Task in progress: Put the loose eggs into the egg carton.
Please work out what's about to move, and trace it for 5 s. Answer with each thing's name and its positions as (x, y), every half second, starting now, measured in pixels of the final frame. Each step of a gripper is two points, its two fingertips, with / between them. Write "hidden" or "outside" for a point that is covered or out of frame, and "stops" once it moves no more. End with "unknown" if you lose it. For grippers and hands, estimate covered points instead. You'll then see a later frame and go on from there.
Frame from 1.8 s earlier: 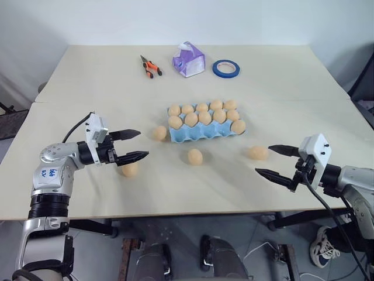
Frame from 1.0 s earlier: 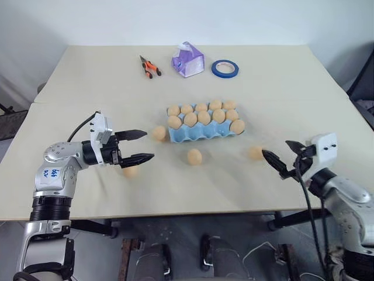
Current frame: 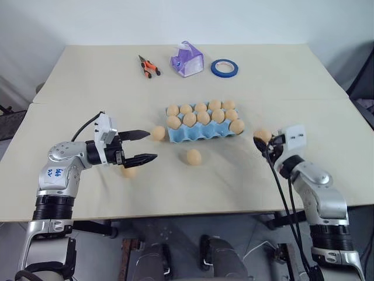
brown egg: (262, 136) (233, 122) (221, 123) (224, 127) (225, 128) (225, 128) (224, 128) hidden (223, 128) stops
brown egg: (195, 157) (195, 157) (195, 157) (195, 157) (195, 157) (195, 157) (194, 157) (201, 134) (211, 120) (209, 127) (208, 131)
left gripper: (151, 134)/(158, 156) (150, 135)/(159, 156) (150, 135)/(159, 155) (149, 133)/(158, 154) (147, 133)/(156, 154) (144, 133)/(153, 154) (142, 134)/(152, 154) (142, 133)/(152, 153) (141, 132)/(151, 152) (118, 134)/(133, 151) (102, 143)/(119, 158)
right gripper: (271, 136)/(253, 137) (241, 122)/(226, 126) (231, 117)/(212, 123) (236, 130)/(215, 140) (234, 143)/(215, 157) (214, 147)/(198, 162) (194, 148)/(183, 159) (200, 127)/(192, 134) (213, 113)/(203, 121) (221, 133)/(211, 150) (228, 153)/(220, 177)

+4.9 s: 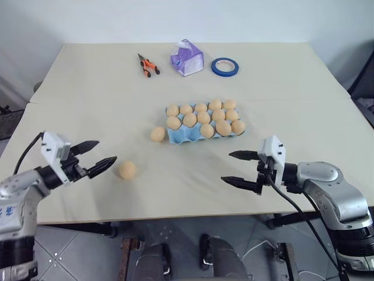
brown egg: (128, 170) (128, 170) (128, 169) (139, 161) (171, 141) (194, 126) (198, 131) stops
brown egg: (158, 134) (159, 134) (159, 134) (161, 134) (162, 133) hidden (164, 132) (164, 132) (164, 133) (163, 132) (164, 127)
left gripper: (99, 142)/(117, 157) (111, 149)/(128, 162) (122, 155)/(139, 168) (139, 153)/(153, 161) (169, 135)/(184, 141) (192, 115)/(208, 122) (185, 121)/(204, 134) (151, 139)/(167, 155) (134, 134)/(148, 151) (159, 122)/(171, 136) (164, 120)/(175, 131)
right gripper: (228, 154)/(220, 177) (228, 150)/(221, 174) (228, 147)/(221, 171) (229, 146)/(221, 169) (233, 144)/(223, 167) (237, 143)/(226, 166) (239, 143)/(227, 165) (239, 141)/(227, 164) (237, 140)/(225, 163) (237, 141)/(224, 163) (239, 142)/(226, 164)

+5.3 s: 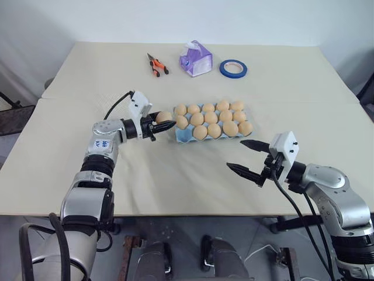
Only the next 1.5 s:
brown egg: (164, 119) (174, 123) (180, 131) (183, 134)
left gripper: (164, 112)/(176, 122) (160, 117)/(172, 130) (151, 125)/(162, 141) (141, 133)/(150, 151)
right gripper: (240, 142)/(226, 163) (242, 140)/(228, 162) (244, 138)/(231, 160) (246, 135)/(233, 156)

